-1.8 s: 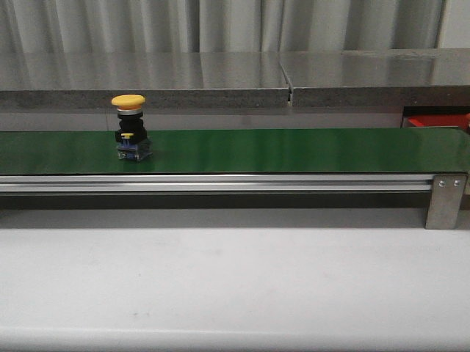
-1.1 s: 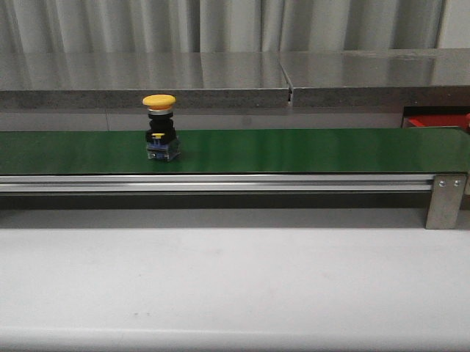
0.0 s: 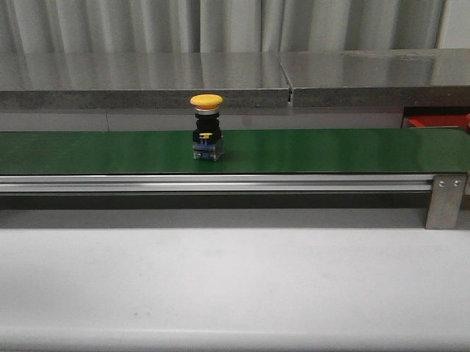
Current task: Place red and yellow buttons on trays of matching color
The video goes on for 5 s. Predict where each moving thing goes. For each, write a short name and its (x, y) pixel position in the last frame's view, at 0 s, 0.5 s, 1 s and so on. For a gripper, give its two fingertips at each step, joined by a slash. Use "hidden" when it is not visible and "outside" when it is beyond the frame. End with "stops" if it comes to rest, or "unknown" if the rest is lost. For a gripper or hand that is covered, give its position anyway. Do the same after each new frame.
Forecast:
yellow push button: (208, 128) (228, 128) (250, 127) (272, 127) (294, 126) (316, 126) (328, 120) (392, 98) (469, 98) hidden hidden
red push button: hidden hidden (0, 129) (17, 129) (36, 129) (58, 128) (78, 128) (99, 128) (122, 128) (143, 128) (164, 128)
robot's right gripper: outside outside outside outside (322, 42)/(354, 48) (305, 97)/(335, 98) (307, 106)/(325, 106) (362, 68)/(382, 69) outside outside outside

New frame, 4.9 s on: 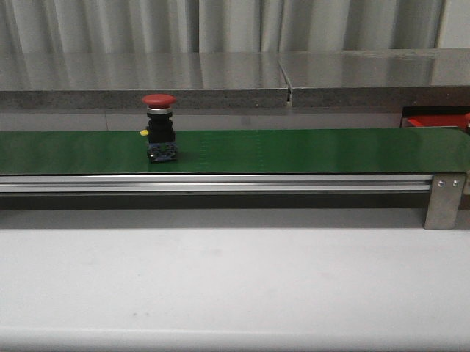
red push button: (160, 128) (182, 128) (203, 128) (225, 127) (247, 127) (270, 127) (292, 126) (315, 126) (336, 126) (355, 109) (366, 84)
robot's right gripper: outside outside outside outside outside (451, 84)/outside (378, 60)/(418, 70) (345, 69)/(378, 76) (321, 97)/(352, 102) (327, 104)/(347, 106) (387, 51)/(408, 53)

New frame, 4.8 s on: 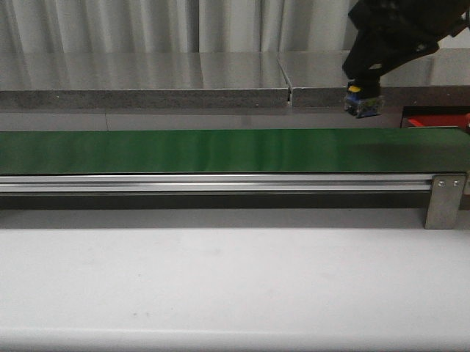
robot's right gripper: (351, 65)/(371, 67) (454, 43)/outside outside outside outside outside outside outside outside outside outside

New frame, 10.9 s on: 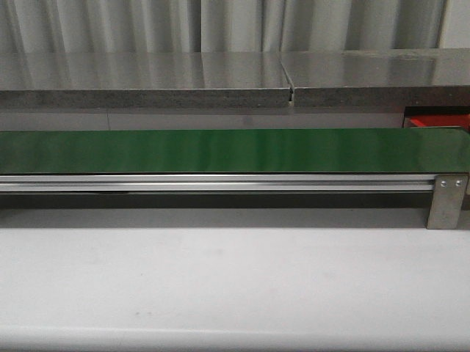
red push button: hidden hidden hidden hidden hidden hidden (3, 141) (12, 132) (32, 129) (54, 129) (75, 129)

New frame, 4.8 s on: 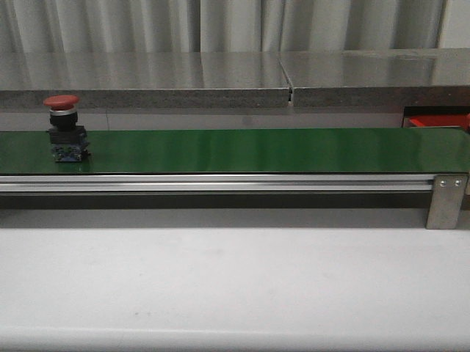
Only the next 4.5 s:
red push button: (66, 129) (88, 129) (108, 128) (131, 128) (154, 128) (177, 128) (199, 128) (220, 128) (242, 128) (264, 128)
yellow push button: hidden hidden hidden hidden hidden hidden hidden hidden (4, 129) (23, 128)
robot's right gripper: outside outside outside outside outside outside outside outside outside outside/(365, 7)

